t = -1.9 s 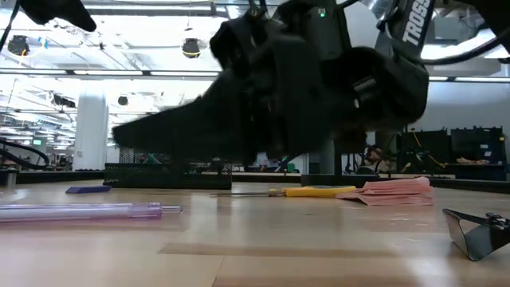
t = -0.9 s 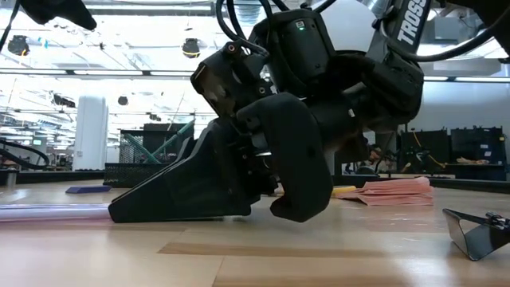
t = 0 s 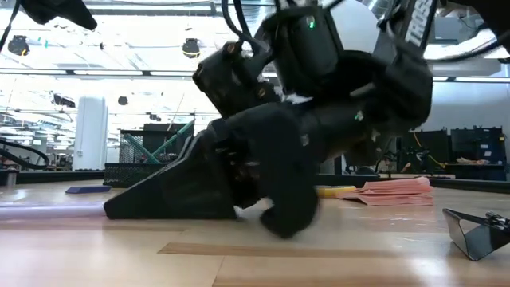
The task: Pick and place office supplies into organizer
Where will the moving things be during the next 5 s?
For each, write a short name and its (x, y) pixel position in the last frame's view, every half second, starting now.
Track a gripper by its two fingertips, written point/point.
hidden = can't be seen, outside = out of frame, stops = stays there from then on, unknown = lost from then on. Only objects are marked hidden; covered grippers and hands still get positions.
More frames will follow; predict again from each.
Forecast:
translucent purple pen: (81, 210) (150, 128) (199, 75) (197, 118) (185, 88) (171, 101) (157, 114) (160, 121) (156, 142) (150, 154) (149, 154)
robot's left gripper: (95, 27)/(95, 27) (95, 27)/(95, 27) (107, 24)/(107, 24) (105, 28)/(105, 28) (104, 32)/(104, 32) (102, 34)/(102, 34) (102, 34)/(102, 34) (98, 37)/(98, 37) (98, 36)/(98, 36) (91, 44)/(91, 44) (7, 84)/(7, 84)
robot's right gripper: (126, 222)/(128, 218) (150, 99)/(153, 100) (214, 70)/(216, 70) (209, 103)/(211, 103) (203, 80)/(204, 80) (190, 107)/(190, 106) (178, 104)/(177, 101) (181, 109)/(179, 106) (175, 114)/(170, 105) (164, 94)/(162, 87) (196, 56)/(192, 61)

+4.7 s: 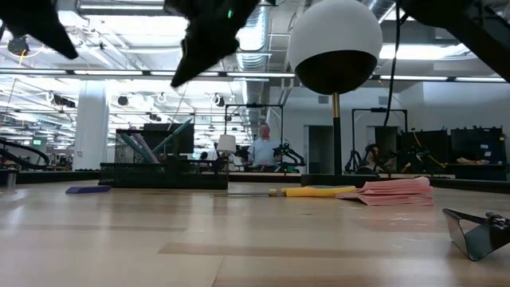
red-orange pen: hidden hidden hidden hidden hidden hidden hidden hidden (170, 65) (155, 80) (158, 102)
robot's left gripper: (75, 58)/(75, 58) outside outside outside outside outside (21, 72)/(20, 73) (103, 86)/(103, 87) (156, 75)/(157, 75) (150, 87)/(151, 86) (150, 113)/(151, 113)
robot's right gripper: (175, 83)/(174, 83) (200, 36)/(195, 43) (195, 2)/(190, 9) (196, 3)/(190, 10) outside/(178, 2) outside/(168, 1) (211, 13)/(207, 18) outside outside outside outside

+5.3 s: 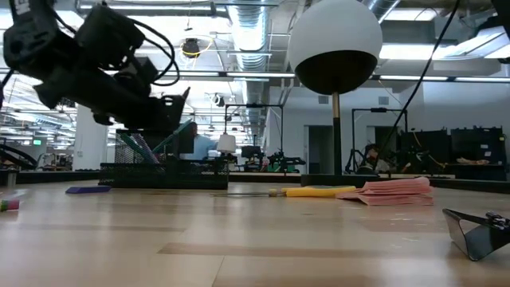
red-orange pen: (176, 113) (175, 116) (174, 119) (173, 134) hidden hidden hidden hidden hidden hidden hidden
robot's left gripper: (170, 124)/(172, 124) (174, 128)/(176, 128) (173, 127)/(176, 128) (167, 126)/(177, 128) (172, 131)/(173, 131) (174, 87)/(175, 87) (161, 46)/(169, 47) (141, 106)/(147, 106) (138, 150)/(141, 149) (148, 155)/(147, 155) (147, 174)/(146, 174)
robot's right gripper: outside outside outside outside outside outside outside outside (235, 72)/(229, 79) (220, 128)/(213, 137) (204, 117)/(197, 125)

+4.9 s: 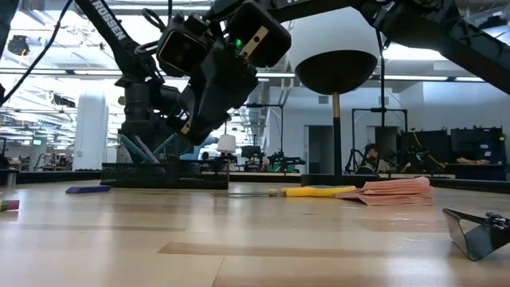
black mesh organizer: (165, 163) (168, 163) (171, 163) (172, 163) stops
robot's left gripper: (145, 176)/(143, 176) (154, 169)/(153, 168) (161, 143)/(162, 144) (157, 171)/(158, 171) (152, 177)/(152, 176) (149, 176)/(149, 174) (154, 176)/(153, 175) (156, 173)/(155, 171) (158, 172)/(156, 171) (148, 165)/(147, 164) (143, 176)/(140, 175)
robot's right gripper: (205, 116)/(197, 125) (203, 120)/(196, 128) (205, 121)/(199, 129) (205, 121)/(199, 129) (205, 121)/(199, 129) (206, 121)/(199, 129) (210, 122)/(203, 130) (211, 123)/(204, 130) stops

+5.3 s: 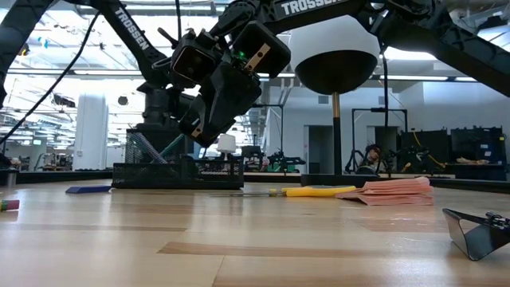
red-orange pen: hidden hidden hidden hidden hidden hidden hidden (165, 99) (169, 106) (174, 118) (178, 126)
robot's left gripper: (158, 177)/(156, 176) (163, 180)/(161, 180) (157, 183)/(156, 184) (149, 183)/(149, 184) (148, 177)/(148, 177) (139, 125)/(139, 126) (152, 67)/(152, 67) (165, 98)/(165, 98) (166, 110)/(167, 110) (174, 133)/(175, 134) (171, 134)/(173, 134)
robot's right gripper: (214, 124)/(208, 132) (214, 124)/(208, 132) (217, 124)/(210, 132) (219, 124)/(212, 132) (221, 124)/(214, 132) (240, 121)/(233, 130) (298, 18)/(285, 31) outside outside outside outside

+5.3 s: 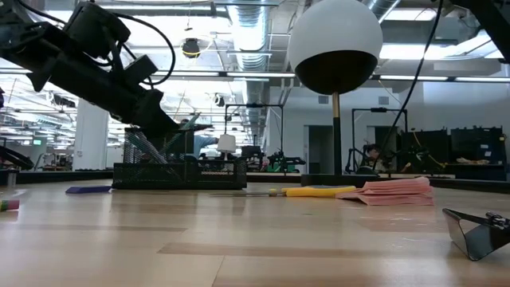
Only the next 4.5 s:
robot's left gripper: (170, 135)/(173, 136) (171, 136)/(173, 136) (175, 94)/(177, 94) (135, 54)/(134, 49) (95, 87)/(94, 84) (78, 127)/(75, 123) (92, 124)/(90, 120) (94, 121)/(93, 118) (98, 118)/(96, 114) (97, 118)/(96, 114)
robot's right gripper: outside outside outside outside (277, 4)/(276, 10) (306, 58)/(304, 63) (349, 118)/(344, 122) (365, 194)/(357, 194) (351, 180)/(340, 177) (345, 181)/(335, 178)

